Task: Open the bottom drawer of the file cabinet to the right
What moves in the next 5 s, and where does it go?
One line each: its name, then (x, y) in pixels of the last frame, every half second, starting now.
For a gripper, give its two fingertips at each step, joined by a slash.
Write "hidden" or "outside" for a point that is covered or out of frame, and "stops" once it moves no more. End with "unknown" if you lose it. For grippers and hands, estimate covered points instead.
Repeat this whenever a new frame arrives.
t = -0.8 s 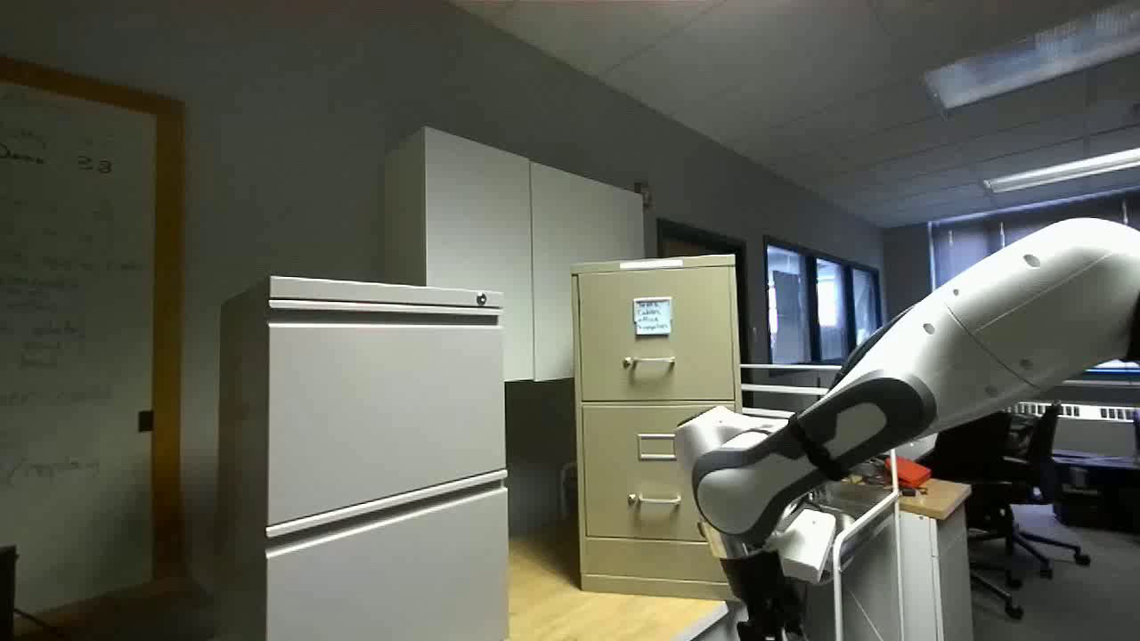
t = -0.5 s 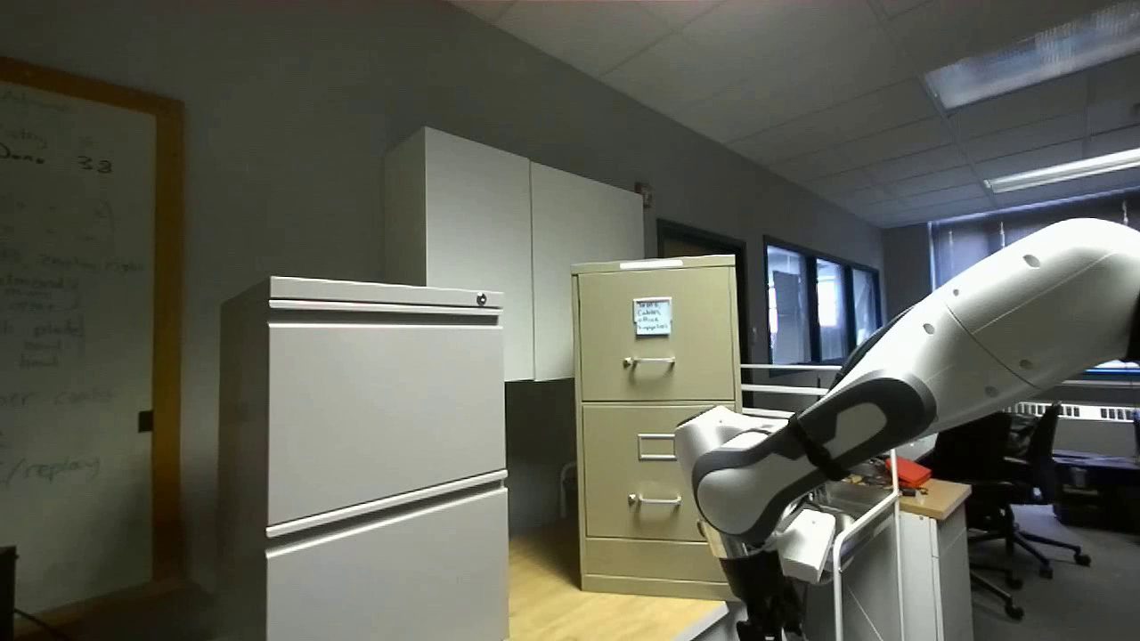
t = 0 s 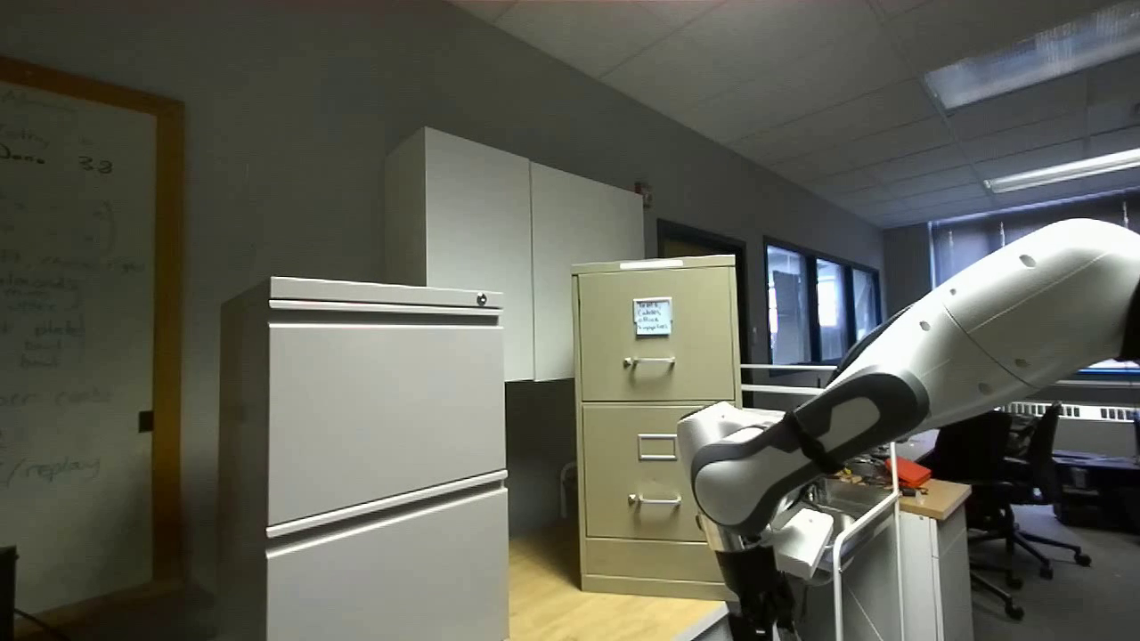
beige metal file drawer: (661, 472) (661, 472) (661, 472) (661, 472) (661, 472) (661, 472) (661, 472) (660, 474) (659, 475) (659, 483) (659, 499)
gripper: outside (720, 580)/(683, 592) (677, 517)/(636, 506) (660, 500)/(623, 482) (686, 500)/(652, 479) (691, 525)/(657, 504) (682, 520)/(657, 509) (671, 518)/(657, 512) (659, 520)/(656, 519) (656, 532)/(653, 531) (655, 551)/(652, 549)

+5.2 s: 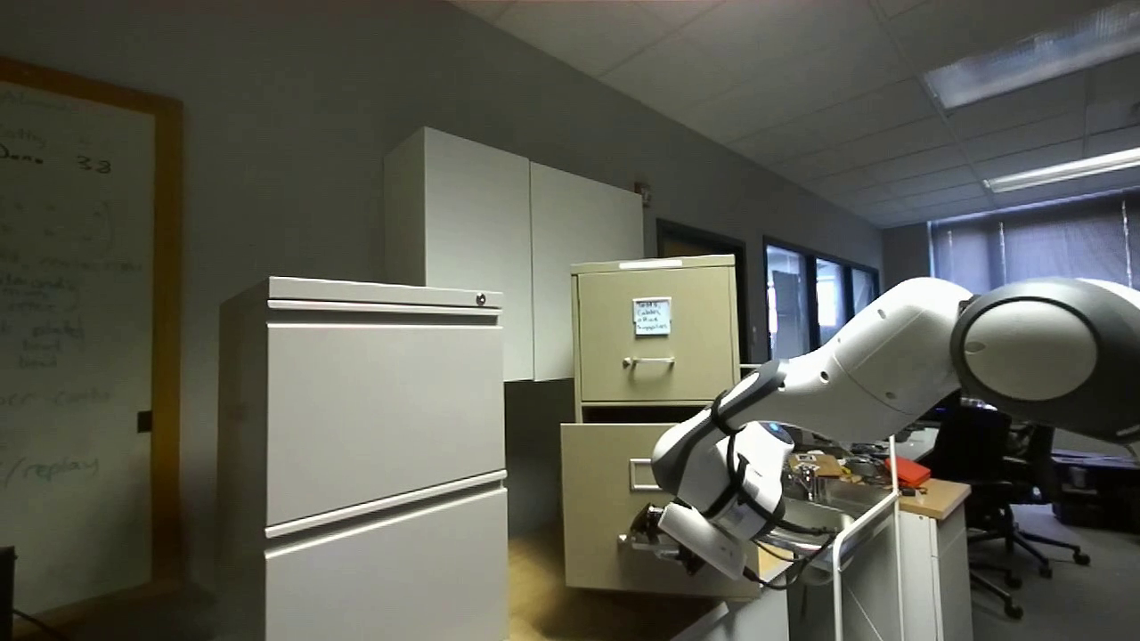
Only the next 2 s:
beige metal file drawer: (659, 506) (659, 520) (659, 530) (659, 537) (657, 543)
gripper: (654, 560)/(651, 558) (652, 588)/(650, 586) (672, 618)/(646, 600) (702, 637)/(646, 608) (710, 639)/(648, 615)

